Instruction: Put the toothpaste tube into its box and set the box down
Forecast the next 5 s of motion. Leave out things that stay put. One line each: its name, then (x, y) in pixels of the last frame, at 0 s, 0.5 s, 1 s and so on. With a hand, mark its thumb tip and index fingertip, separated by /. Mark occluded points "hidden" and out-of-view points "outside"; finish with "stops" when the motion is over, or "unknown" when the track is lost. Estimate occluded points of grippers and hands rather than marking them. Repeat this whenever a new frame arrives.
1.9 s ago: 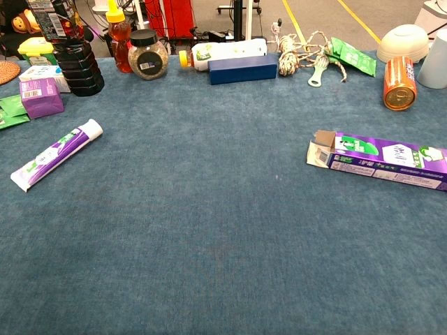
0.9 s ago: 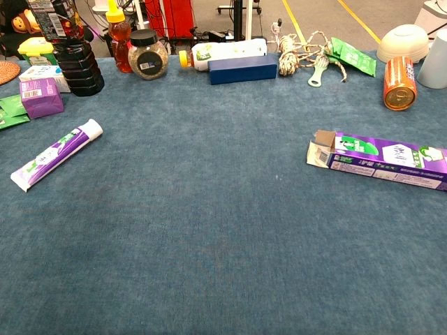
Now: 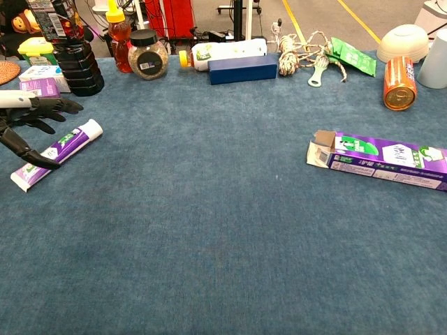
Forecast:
purple toothpaste tube: (57, 155) (68, 154) (96, 170) (102, 171) (105, 172) (105, 172) (104, 171) (101, 166) (88, 156) (78, 130) (82, 91)
left robot hand: (59, 166)/(82, 108) (85, 183)/(110, 124) (103, 202)/(138, 135) (95, 190)/(121, 122) (93, 187)/(111, 118) (103, 192)/(116, 129) (109, 182)/(118, 147) (101, 179)/(105, 151) (90, 167)/(90, 144) (80, 140)/(80, 117) (80, 102)/(87, 76)

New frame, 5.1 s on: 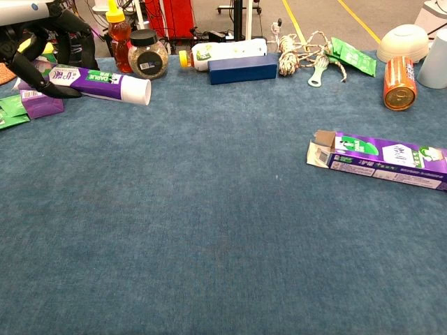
purple toothpaste tube: (84, 82) (84, 64) (64, 54) (53, 53) (52, 57) (70, 72) (105, 100) (136, 128) (144, 131) (138, 138) (135, 135)
purple toothpaste box: (388, 160) (388, 160) (388, 160) (388, 160) (386, 153) (356, 157) (312, 171) (281, 166) (270, 165) (262, 162) (261, 160)
left robot hand: (80, 94)/(89, 68) (79, 76)/(87, 48) (61, 66)/(68, 39) (49, 65)/(54, 38) (48, 68)/(52, 41) (65, 83)/(72, 57) (98, 113)/(107, 87) (133, 138)/(141, 113) (141, 142)/(149, 117) (139, 149)/(146, 124) (133, 146)/(142, 122)
right robot hand: outside (438, 187)/(415, 121) (413, 189)/(393, 128) (420, 186)/(402, 131) (404, 176)/(400, 135) (378, 183)/(365, 138) (340, 198)/(321, 148) (308, 193)/(293, 144) (296, 193)/(280, 143) (288, 190)/(272, 140) (288, 189)/(272, 139)

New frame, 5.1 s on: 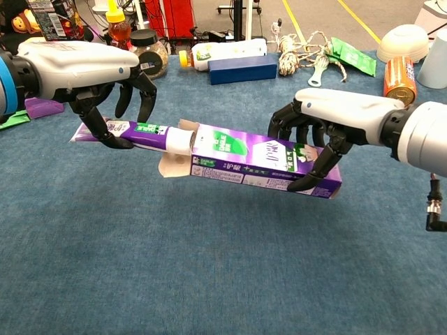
purple toothpaste tube: (134, 135) (145, 139) (159, 144) (173, 144) (186, 131) (192, 103) hidden hidden hidden hidden hidden
purple toothpaste box: (261, 160) (254, 166) (250, 169) (250, 165) (260, 151) (270, 106) (276, 66) (286, 112) (298, 145) (302, 150) (301, 150)
left robot hand: (132, 146)/(141, 121) (144, 151)/(153, 128) (157, 157)/(166, 134) (169, 153)/(184, 120) (153, 113)/(184, 51) (98, 45)/(95, 10) (53, 23)/(52, 0) (36, 46)/(35, 4) (23, 65)/(35, 6) (20, 69)/(43, 6) outside
right robot hand: (288, 188)/(272, 138) (282, 194)/(265, 143) (277, 196)/(260, 146) (276, 193)/(261, 143) (284, 181)/(273, 132) (290, 141)/(288, 91) (292, 107)/(297, 56) (307, 143)/(298, 95) (323, 166)/(298, 120) (343, 158)/(308, 99) (398, 133)/(371, 60)

